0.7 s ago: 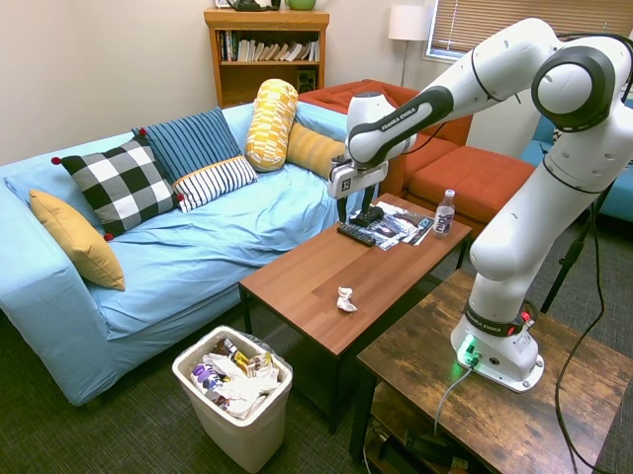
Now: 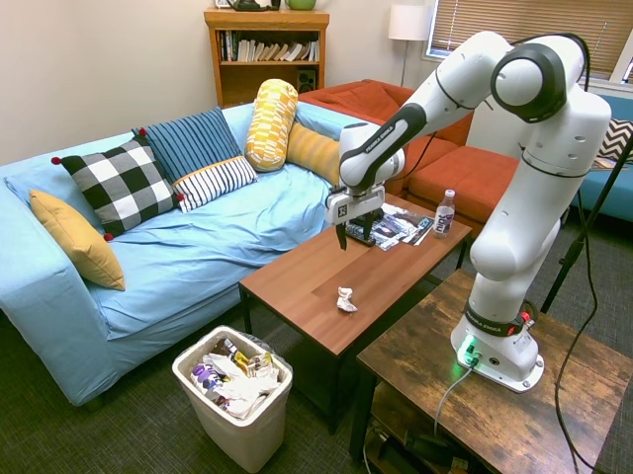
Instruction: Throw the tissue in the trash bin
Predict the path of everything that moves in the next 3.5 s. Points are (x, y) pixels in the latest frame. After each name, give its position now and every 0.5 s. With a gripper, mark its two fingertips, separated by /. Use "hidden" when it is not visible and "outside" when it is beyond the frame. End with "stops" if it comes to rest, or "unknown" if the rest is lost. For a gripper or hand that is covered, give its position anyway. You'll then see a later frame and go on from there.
crumpled white tissue: (346, 299) (346, 299) (346, 299) (346, 300) (345, 301) (332, 301) (292, 309) (265, 314)
black two-finger gripper: (344, 249)/(366, 239) (340, 275)/(362, 266) (336, 302)/(359, 293) (336, 306)/(356, 298) (336, 305)/(347, 300) (325, 303)/(331, 300) (285, 311)/(290, 306) (258, 316)/(263, 311)

